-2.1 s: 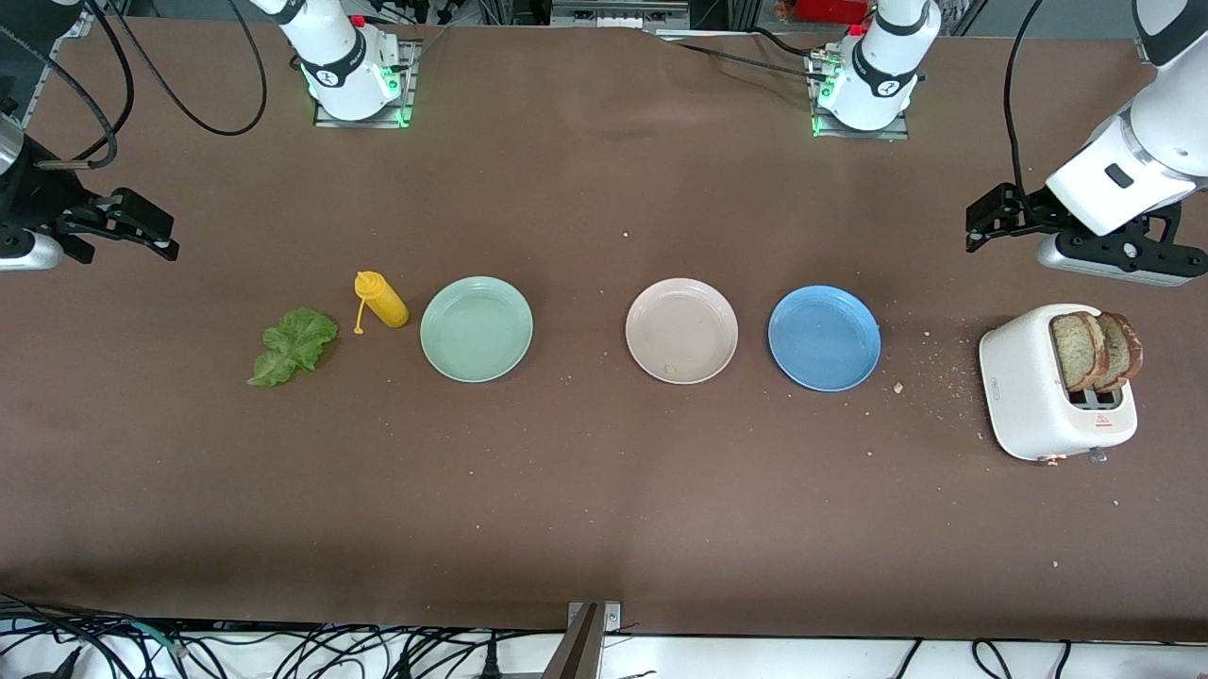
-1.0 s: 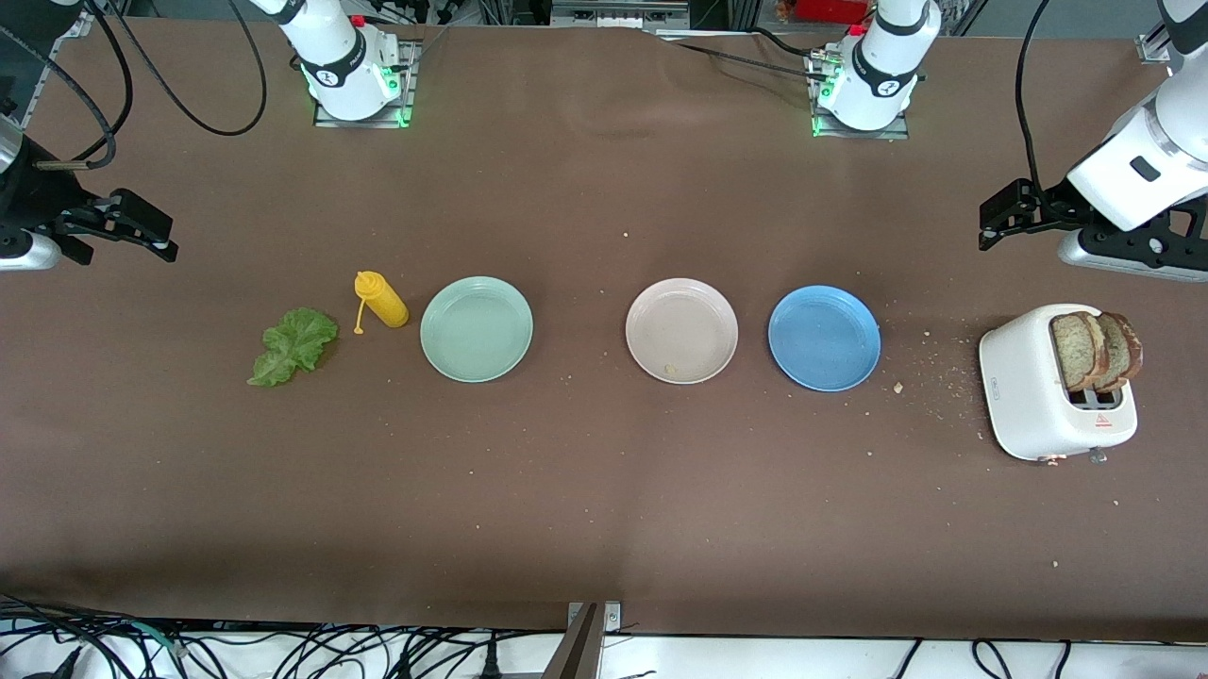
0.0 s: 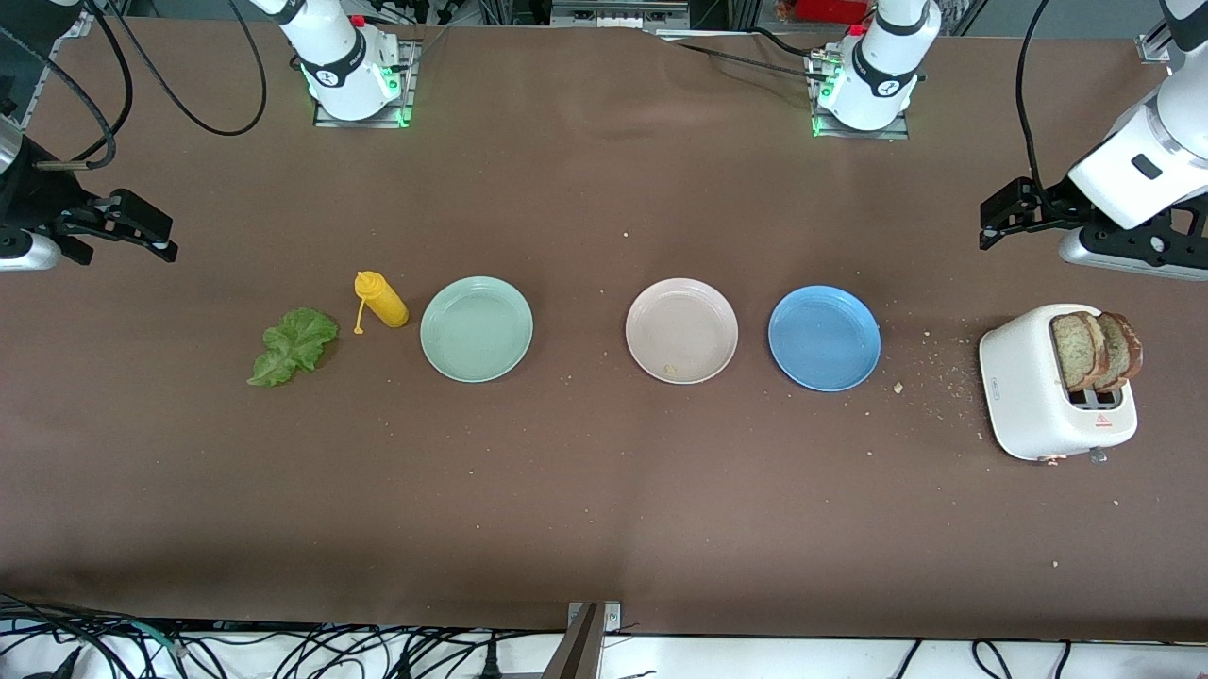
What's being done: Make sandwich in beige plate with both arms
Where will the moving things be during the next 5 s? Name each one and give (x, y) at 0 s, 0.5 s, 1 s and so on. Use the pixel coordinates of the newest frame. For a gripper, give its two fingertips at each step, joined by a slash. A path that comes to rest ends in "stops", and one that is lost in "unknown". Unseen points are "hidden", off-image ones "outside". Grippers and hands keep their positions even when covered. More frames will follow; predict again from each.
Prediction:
robot's left gripper: (985, 242)/(1063, 254) (986, 242)/(1064, 254) (989, 241)/(1068, 254) (989, 241)/(1068, 254) (989, 241)/(1069, 254) (990, 241)/(1069, 254) (990, 241)/(1069, 254) (1000, 248)/(1081, 259) (1052, 280)/(1132, 282) (1075, 339)/(1151, 341) (1070, 363)/(1134, 364)

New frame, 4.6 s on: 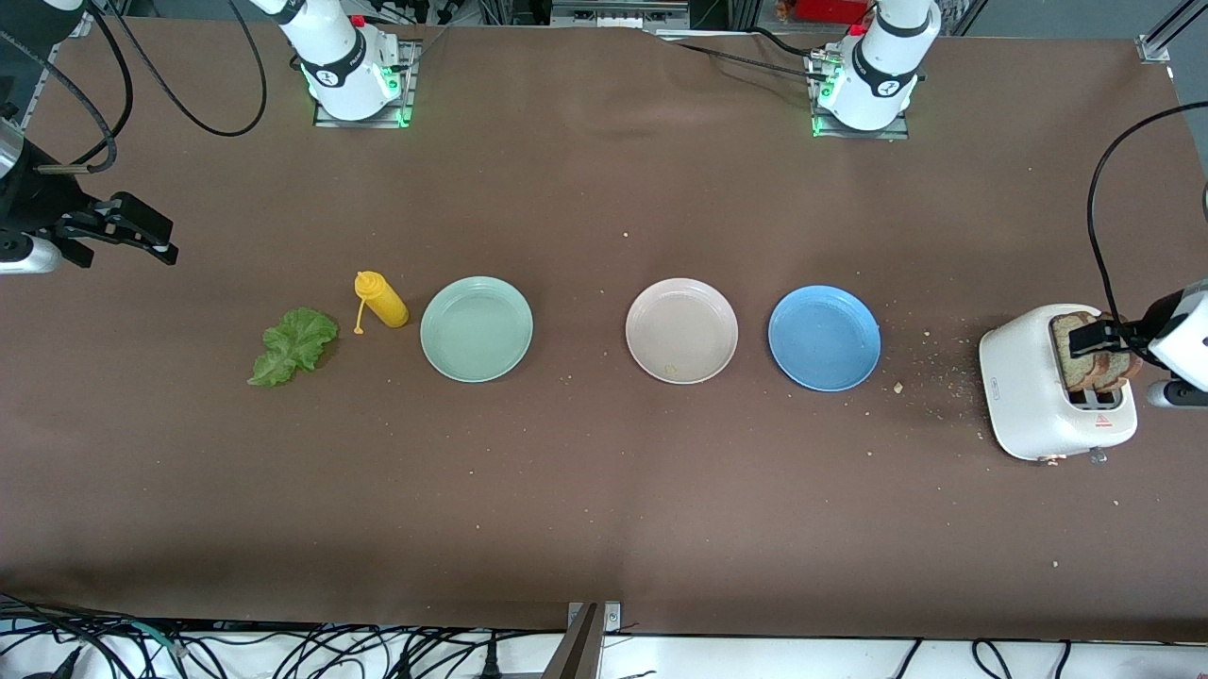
bread slice: (1080, 353) (1080, 352) (1080, 351) (1075, 339) (1027, 308) (872, 286) (796, 299) (720, 312) (687, 326) (690, 339) (703, 351)
robot's left gripper: (1075, 350)/(1146, 351) (1064, 363)/(1124, 363) (1072, 351)/(1093, 351) (1098, 331)/(1105, 331) (1048, 294)/(1055, 295) (866, 269)/(871, 271) (764, 281)/(766, 282) (734, 315)/(735, 316) (704, 327)/(705, 328) (707, 343)/(714, 353) (728, 342)/(745, 367)

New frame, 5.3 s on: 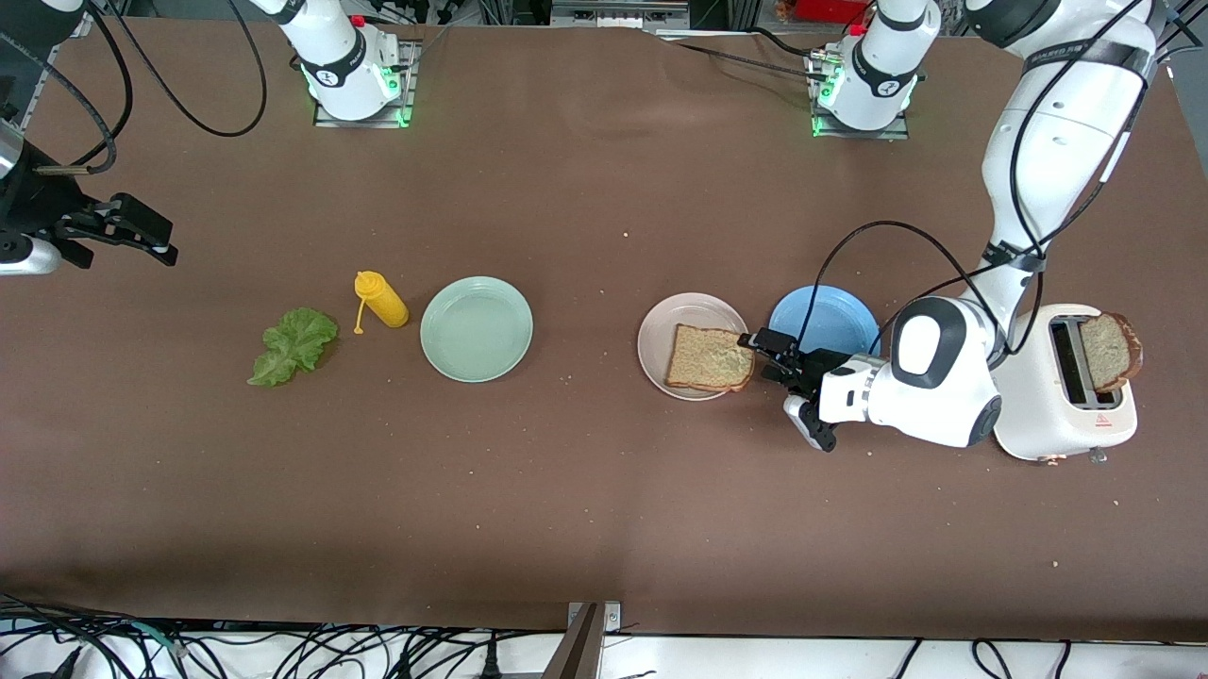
robot's left gripper: (741, 340)/(762, 369) (767, 336)/(799, 366) (852, 309)/(908, 337) (961, 262)/(1034, 286) (999, 256)/(1078, 270) (985, 206)/(1064, 216) (973, 218)/(1050, 229) (973, 219)/(1050, 229) (971, 218)/(1048, 229) (961, 217)/(1038, 229) (959, 217)/(1035, 229)
robot's right gripper: (92, 261)/(170, 259) (92, 261)/(170, 259) (94, 267)/(171, 265) (103, 276)/(178, 274) (157, 318)/(214, 279) (200, 342)/(216, 281) (248, 354)/(251, 294) (263, 340)/(258, 285) (289, 348)/(283, 294) (307, 351)/(305, 299) (342, 345)/(341, 294)

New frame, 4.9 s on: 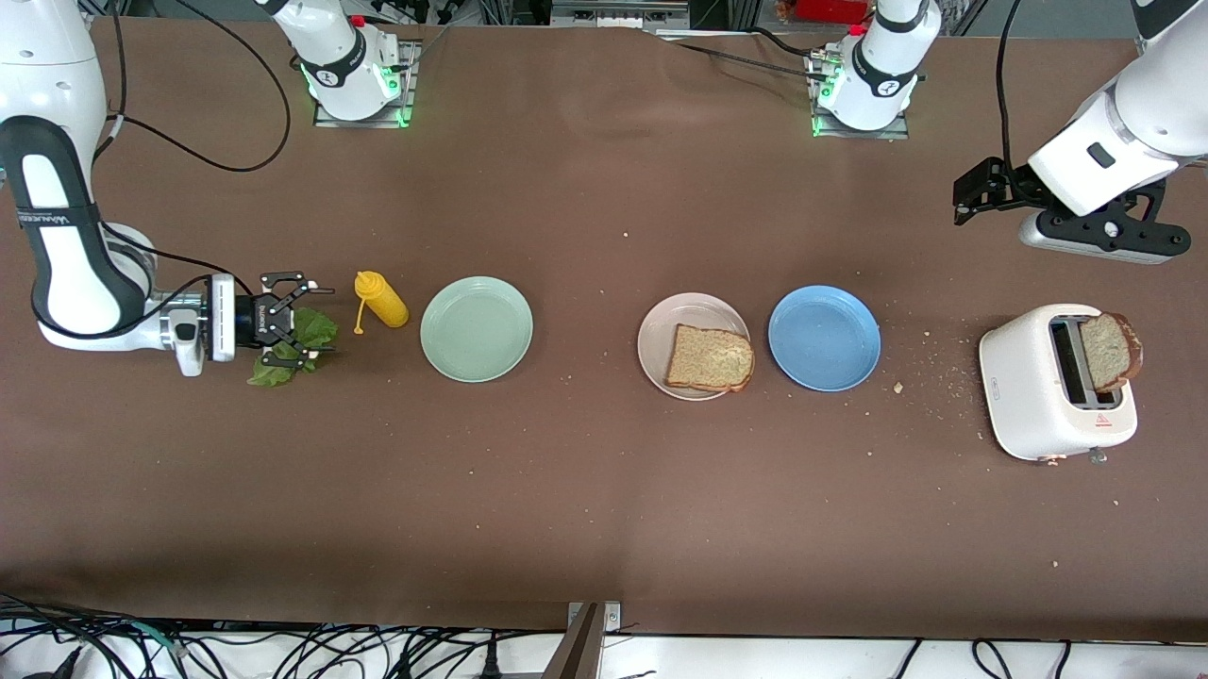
yellow mustard bottle: (381, 298) (381, 298) (390, 296) (387, 295) (385, 293) (386, 291) (390, 287) (387, 291) (375, 316) (424, 328) (512, 320)
robot's right gripper: (335, 346)/(335, 293) (356, 346)/(355, 296) (377, 342)/(375, 294) (371, 342)/(370, 294) (376, 329)/(374, 282) (383, 313)/(379, 266) (399, 304)/(393, 262) (407, 291)/(405, 279) (379, 317)/(379, 312) (419, 319)/(419, 316) (511, 296)/(513, 294)

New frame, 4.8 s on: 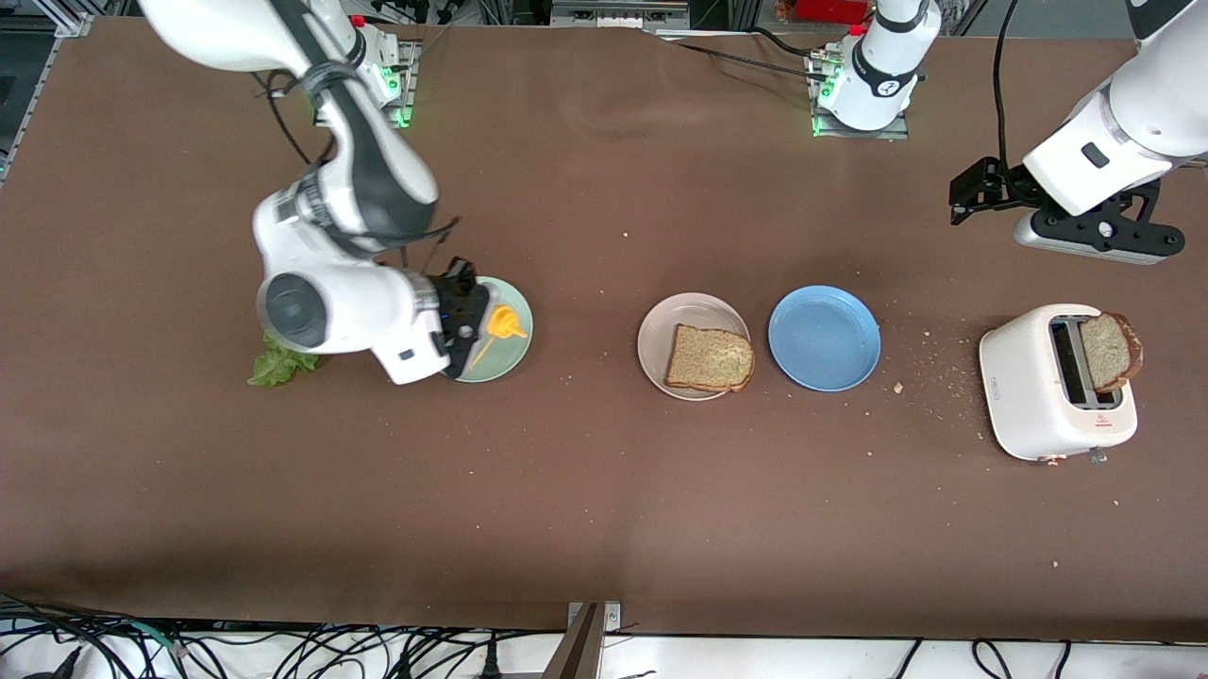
yellow mustard bottle: (496, 321) (534, 319) (572, 318) (610, 317) (604, 315) (604, 313) (610, 312) (626, 316) (635, 319) stops
robot's right gripper: (476, 304)/(477, 301) (564, 291)/(566, 289) (601, 309)/(602, 307) (603, 323)/(604, 322) (583, 317)/(584, 315) (587, 316)/(587, 314) (595, 323)/(595, 322) (617, 327)/(616, 326) (624, 332)/(623, 332) (633, 331)/(631, 330) (635, 333)/(633, 332)

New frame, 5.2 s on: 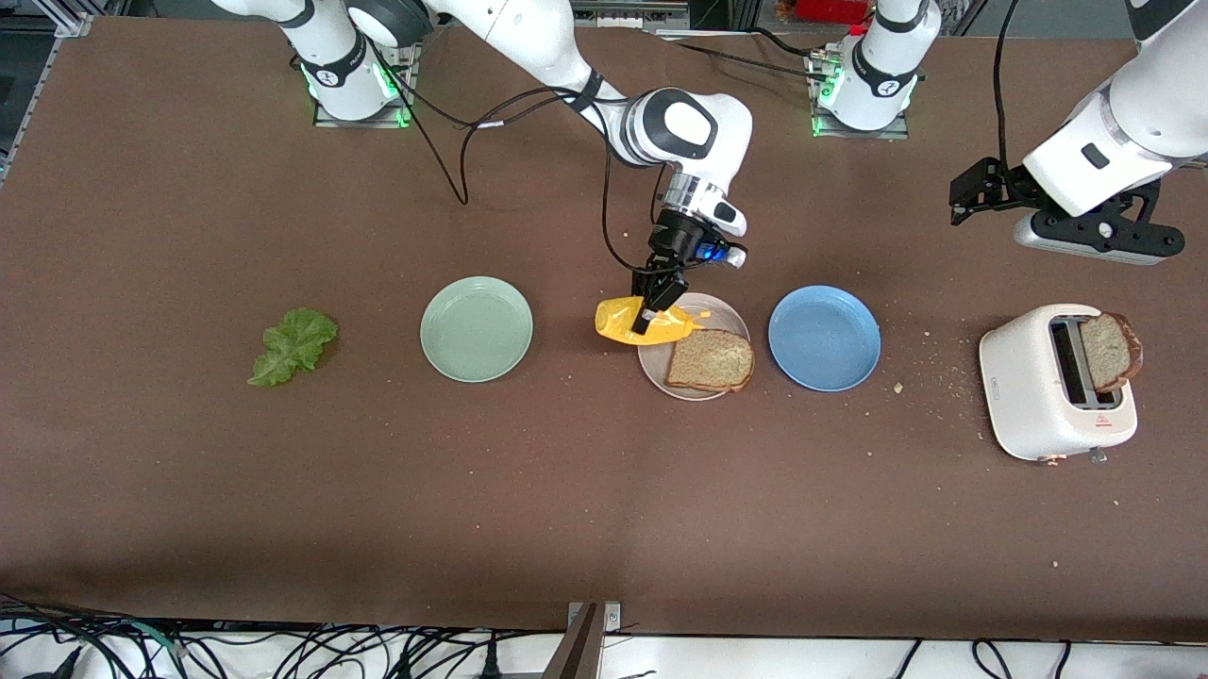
yellow mustard bottle: (646, 321) (644, 330) (620, 345) (560, 336) (499, 327) (449, 323) (411, 325) (374, 326) stops
robot's left gripper: (957, 217)/(1034, 230) (957, 217)/(1034, 230) (958, 217)/(1034, 230) (960, 217)/(1037, 230) (968, 219)/(1044, 230) (982, 222)/(1059, 231) (1071, 236)/(1145, 232) (1069, 242)/(1142, 238) (1027, 240)/(1102, 242) (1011, 227)/(1086, 233) (1001, 239)/(1075, 245)
robot's right gripper: (638, 333)/(636, 332) (635, 339)/(634, 338) (611, 355)/(612, 353) (566, 344)/(569, 342) (491, 328)/(494, 325) (408, 307)/(409, 304) (385, 319)/(385, 316) (387, 327)/(387, 324) (392, 327)/(391, 324) (390, 332)/(390, 329) (358, 364)/(355, 327)

